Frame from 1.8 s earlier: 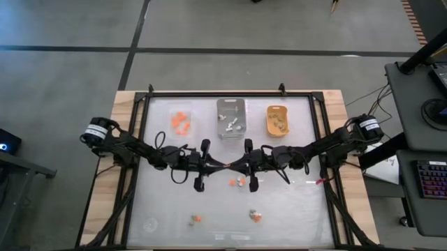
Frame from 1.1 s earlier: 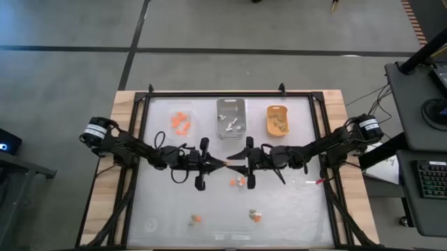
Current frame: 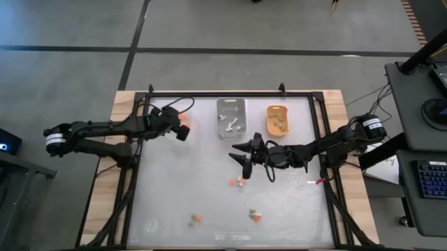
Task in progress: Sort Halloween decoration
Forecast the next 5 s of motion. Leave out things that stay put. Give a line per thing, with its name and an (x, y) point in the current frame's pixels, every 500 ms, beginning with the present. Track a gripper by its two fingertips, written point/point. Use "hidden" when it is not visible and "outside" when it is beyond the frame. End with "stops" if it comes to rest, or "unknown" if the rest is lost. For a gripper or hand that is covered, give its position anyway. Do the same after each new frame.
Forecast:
robot's left gripper: (179, 119)/(180, 120) (184, 127)/(187, 129) (197, 159)/(198, 164) (206, 174)/(206, 180) (223, 179)/(222, 188) (229, 178)/(228, 186) (232, 176)/(232, 184) (232, 178)/(231, 186) (232, 181)/(231, 183) (231, 180)/(231, 181) (231, 179)/(230, 179)
robot's right gripper: (229, 153)/(232, 146) (230, 158)/(233, 151) (241, 179)/(246, 172) (261, 194)/(264, 186) (262, 189)/(264, 180) (259, 188)/(260, 180) (259, 186)/(261, 178) (257, 185)/(259, 177) stops

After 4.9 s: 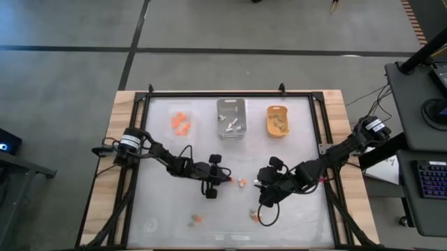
small orange decoration: (233, 180) hidden hidden hidden hidden hidden hidden hidden (180, 125) stops
robot's left gripper: (231, 179)/(230, 180) (230, 177)/(230, 177) (205, 145)/(205, 145) (175, 118)/(175, 118) (172, 116)/(176, 118) (190, 124)/(193, 128) (197, 139)/(199, 143) (203, 143)/(205, 148) stops
robot's right gripper: (255, 185)/(258, 177) (255, 185)/(257, 177) (254, 184)/(256, 176) (252, 183)/(254, 175) (247, 185)/(250, 177) (244, 179)/(248, 173) (246, 184)/(251, 179) (243, 188)/(243, 179) (238, 181)/(237, 174) (239, 181)/(238, 175) (231, 174)/(231, 169)

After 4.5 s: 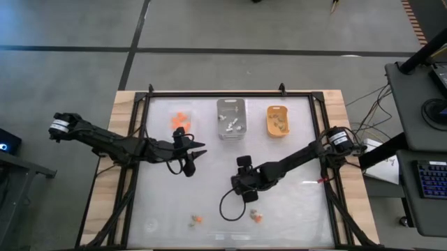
robot's left gripper: (205, 145)/(207, 150) (205, 145)/(207, 150) (205, 145)/(207, 150) (205, 145)/(207, 150) (206, 145)/(207, 150) (206, 152)/(208, 157) (204, 173)/(204, 177) (205, 181)/(206, 185) (197, 202)/(198, 206) (188, 213)/(188, 218) (190, 211)/(191, 216)
robot's right gripper: (239, 181)/(238, 175) (231, 174)/(231, 169) (234, 178)/(234, 173) (236, 178)/(236, 173) (234, 175)/(234, 175) (226, 143)/(226, 142) (237, 111)/(237, 110) (235, 112)/(237, 108) (230, 114)/(232, 110) (232, 127)/(234, 122) (238, 145)/(239, 140)

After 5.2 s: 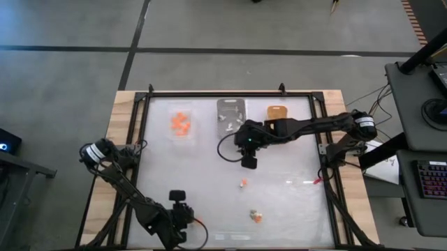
small olive-grey decoration: (194, 218) hidden hidden hidden (195, 217) (195, 214) (195, 199) (197, 184) (199, 183) (205, 205) (205, 206)
robot's left gripper: (192, 211)/(192, 216) (193, 213)/(192, 219) (193, 213)/(192, 219) (194, 213)/(193, 219) (195, 214)/(194, 217) (195, 213)/(195, 215) (193, 196)/(193, 198) (197, 184)/(197, 186) (197, 182)/(198, 184) (197, 183)/(197, 184) (195, 192)/(196, 194)
robot's right gripper: (238, 151)/(239, 146) (241, 162)/(241, 157) (244, 177)/(244, 172) (244, 180)/(245, 175) (243, 180)/(244, 174) (240, 180)/(240, 174) (221, 186)/(220, 180) (203, 183)/(202, 178) (202, 183)/(202, 177) (205, 190)/(204, 185) (205, 209)/(203, 204)

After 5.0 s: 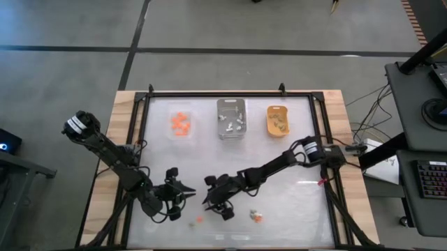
small olive-grey decoration: (205, 206) hidden hidden hidden hidden hidden hidden hidden (275, 119) stops
robot's left gripper: (195, 192)/(196, 194) (196, 190)/(196, 193) (196, 190)/(196, 192) (191, 193)/(191, 195) (190, 191)/(189, 193) (190, 191)/(190, 193) (184, 204)/(184, 206) (175, 216)/(175, 218) (181, 221)/(181, 227) (189, 221)/(188, 230) (191, 221)/(191, 229)
robot's right gripper: (205, 209)/(203, 204) (206, 207)/(204, 202) (205, 204)/(204, 202) (222, 171)/(222, 170) (273, 114)/(274, 114) (276, 114)/(280, 112) (267, 122)/(269, 120) (263, 156)/(265, 153) (264, 182)/(266, 179) stops

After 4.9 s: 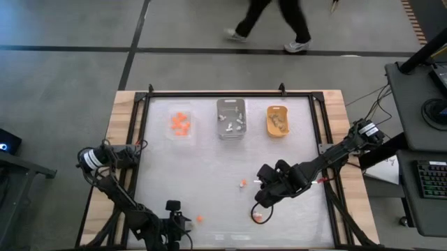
small olive-grey decoration: (191, 224) (191, 224) (191, 219) (192, 210) (200, 190) (200, 177) (199, 176) (202, 177) (207, 179) (210, 181) (210, 179)
robot's left gripper: (191, 221)/(191, 230) (191, 223)/(191, 226) (189, 223)/(189, 223) (191, 209)/(191, 209) (200, 191)/(200, 191) (198, 177)/(198, 177) (199, 176)/(199, 176) (201, 178)/(201, 178) (207, 180)/(207, 180) (211, 180)/(211, 180) (211, 179)/(211, 179)
robot's right gripper: (262, 185)/(264, 181) (261, 184)/(263, 180) (255, 185)/(257, 181) (234, 193)/(234, 189) (221, 188)/(221, 184) (212, 181)/(212, 176) stops

